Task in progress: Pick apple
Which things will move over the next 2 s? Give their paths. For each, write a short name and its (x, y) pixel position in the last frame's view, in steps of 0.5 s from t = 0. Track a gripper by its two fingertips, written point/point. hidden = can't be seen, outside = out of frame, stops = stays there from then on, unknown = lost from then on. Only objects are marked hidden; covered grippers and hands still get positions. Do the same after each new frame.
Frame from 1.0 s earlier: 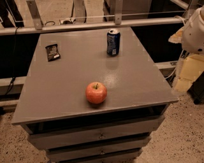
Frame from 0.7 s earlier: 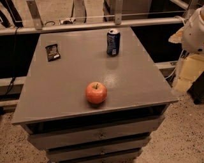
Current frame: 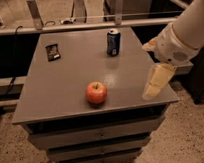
robot gripper: (146, 98)/(142, 47) (120, 106)/(120, 58) (101, 114)/(104, 67) (95, 114)/(100, 74) (90, 107)/(93, 81)

